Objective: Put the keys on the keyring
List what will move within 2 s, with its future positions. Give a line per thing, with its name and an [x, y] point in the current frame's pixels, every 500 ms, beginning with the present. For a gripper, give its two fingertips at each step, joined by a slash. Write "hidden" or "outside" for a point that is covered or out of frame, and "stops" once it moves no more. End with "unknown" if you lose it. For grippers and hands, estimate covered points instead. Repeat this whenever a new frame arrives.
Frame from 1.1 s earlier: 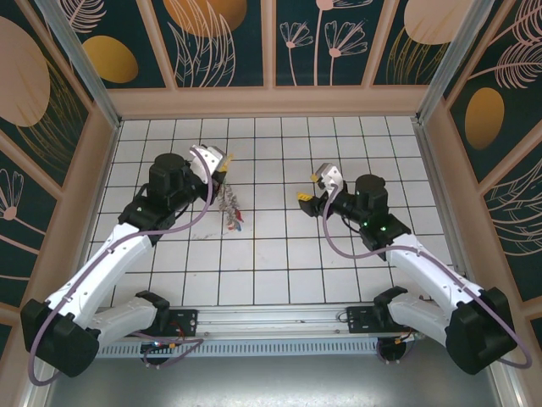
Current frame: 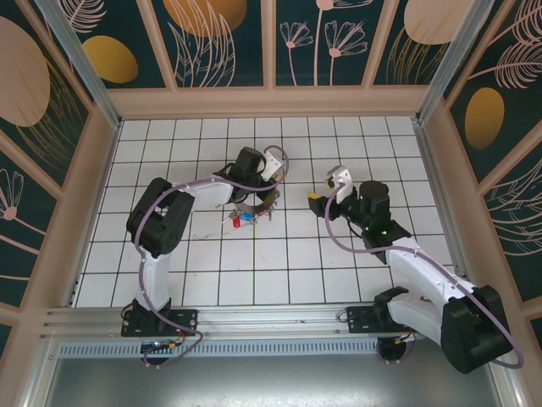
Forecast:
robot's left gripper: [273, 182]/[273, 182] [271, 170]/[285, 181] [207, 126]/[241, 143] [158, 199]/[190, 202] [150, 191]/[182, 190]
robot's right gripper: [310, 193]/[325, 182] [323, 183]/[344, 175] [357, 164]/[392, 159] [362, 189]/[395, 190] [361, 191]/[390, 193]

